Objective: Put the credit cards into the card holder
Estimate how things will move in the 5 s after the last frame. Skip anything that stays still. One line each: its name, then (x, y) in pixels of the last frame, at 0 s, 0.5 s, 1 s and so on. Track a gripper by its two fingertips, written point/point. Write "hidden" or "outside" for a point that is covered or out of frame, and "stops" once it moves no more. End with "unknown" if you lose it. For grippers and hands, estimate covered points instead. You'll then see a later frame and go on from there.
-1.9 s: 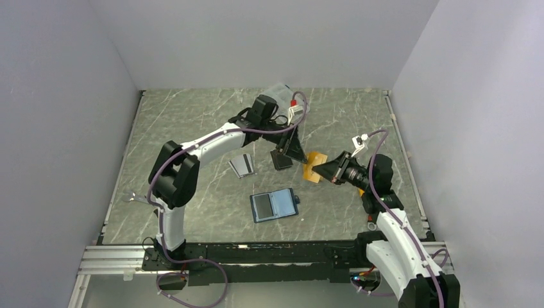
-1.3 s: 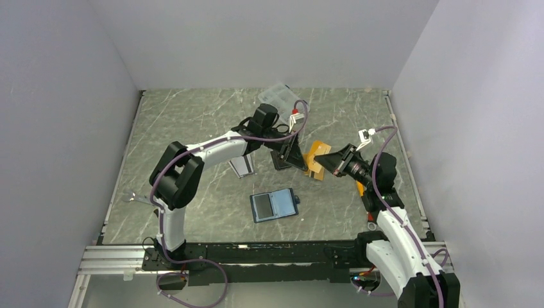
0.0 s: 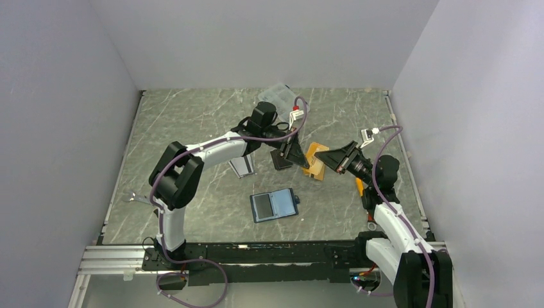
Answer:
orange credit card with black stripe: (317, 156) (316, 159) (316, 167) (319, 168) (319, 168) (320, 168) (319, 167) (314, 167) (310, 167) stops
orange credit card with black stripe: (316, 157) (312, 167) (305, 186) stops
robot's left gripper: (309, 167)/(309, 167) (307, 168)/(308, 168) (307, 168)/(307, 168) (302, 174)/(303, 174) (307, 163)/(308, 164) (315, 157)/(317, 159) (303, 166)/(305, 167) stops
robot's right gripper: (316, 152)/(316, 153) (326, 148)/(326, 148) (325, 149)/(325, 149) (324, 167)/(329, 172) (326, 170)/(333, 178) (335, 164)/(341, 172) (327, 162)/(334, 170) (318, 159)/(325, 166) (309, 159)/(317, 165) (307, 160)/(315, 166) (309, 168)/(313, 171)

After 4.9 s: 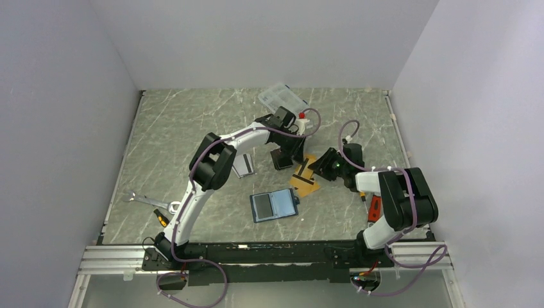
orange credit card with black stripe: (307, 168) (307, 169) (307, 172) (309, 178) (309, 180) (296, 159) (297, 191) (299, 200) (298, 203) (296, 204) (294, 205)
robot's left gripper: (302, 163)/(304, 164) (304, 164)/(306, 165) (305, 167)/(307, 168) (306, 174)/(308, 175) (301, 174)/(303, 175) (276, 164)/(281, 169) (249, 184)/(255, 195) (252, 191)/(258, 204) stops
robot's right gripper: (309, 167)/(313, 170) (307, 171)/(310, 174) (308, 171)/(311, 175) (307, 170)/(308, 174) (309, 172)/(309, 172) (296, 154)/(296, 154) (293, 188)/(294, 188) (296, 195)/(296, 195) (295, 199)/(295, 200) (291, 201)/(292, 201) (289, 201)/(289, 201)

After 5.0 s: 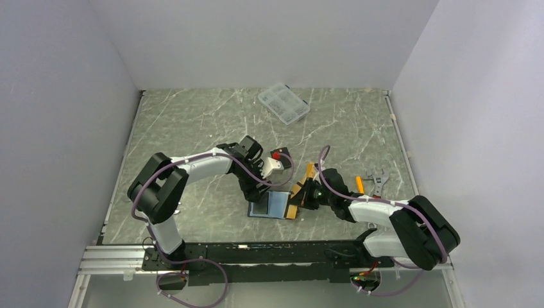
orange credit card with black stripe: (294, 205) (292, 205) (286, 204) (279, 203) (272, 203) (271, 205) (272, 205) stops
robot's left gripper: (255, 189)/(259, 203) (256, 189)/(261, 202) (263, 187)/(267, 199) (252, 181)/(258, 192) (240, 182)/(246, 199) (244, 184)/(248, 204) (250, 185)/(251, 208) stops
robot's right gripper: (289, 201)/(289, 201) (287, 201)/(288, 201) (283, 202)/(283, 203) (279, 199)/(279, 199) (266, 198)/(267, 198) (265, 201)/(265, 201) (266, 200)/(266, 200) (273, 193)/(273, 193) (275, 197)/(275, 197) stops

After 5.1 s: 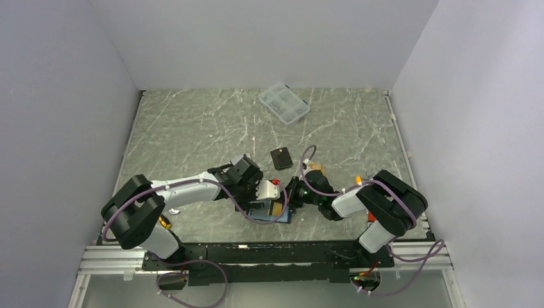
robot's left gripper: (249, 187)/(249, 206) (249, 188)/(249, 207) (249, 191)/(249, 210) (249, 192)/(249, 210) (249, 193)/(249, 210) (249, 193)/(249, 210) (249, 195)/(249, 210) stops
robot's right gripper: (273, 199)/(273, 199) (274, 196)/(274, 196) (269, 200)/(269, 200) (274, 200)/(274, 200) (274, 200)/(274, 200) (275, 197)/(275, 197) (269, 200)/(269, 200) (267, 203)/(268, 204) (269, 202)/(275, 205) (272, 207)/(278, 209) (276, 211)/(280, 213)

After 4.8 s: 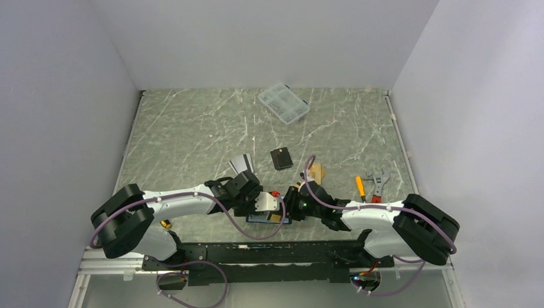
robot's left gripper: (249, 198)/(249, 211) (249, 199)/(249, 211) (249, 200)/(249, 211) (249, 201)/(249, 211) (249, 201)/(249, 211) (249, 202)/(249, 211) (249, 202)/(249, 211) (249, 203)/(249, 211) (249, 203)/(249, 211) (248, 206)/(248, 213) (230, 186)/(233, 202)
robot's right gripper: (273, 211)/(278, 213) (280, 210)/(281, 210) (281, 211)/(281, 211) (278, 212)/(278, 212) (277, 212)/(278, 212) (278, 211)/(279, 211) (276, 211)/(276, 211) (276, 213)/(277, 213) (273, 212)/(273, 212) (266, 210)/(269, 211) (260, 208)/(276, 210)

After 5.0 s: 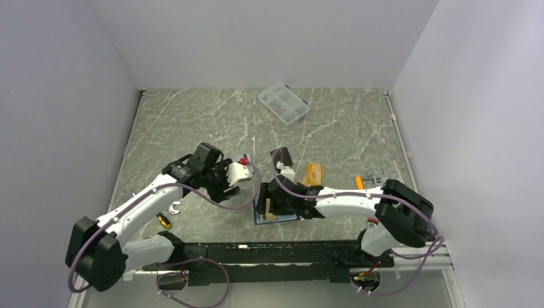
robot's left gripper: (226, 181)/(230, 198) (210, 181)/(216, 199) (202, 175)/(212, 198) (175, 167)/(192, 189) (180, 166)/(196, 188) (194, 180)/(206, 202) (214, 188)/(220, 209) (222, 189)/(227, 210) (253, 161)/(259, 180) (281, 159)/(288, 174) (268, 150)/(277, 164)
robot's right gripper: (256, 209)/(275, 209) (252, 213)/(273, 209) (256, 212)/(270, 209) (257, 214)/(275, 210) (264, 184)/(286, 184) (294, 195)/(308, 196) (289, 200)/(308, 203) (308, 182)/(323, 188) (319, 168)/(331, 176) (318, 175)/(326, 182) (312, 153)/(322, 160)

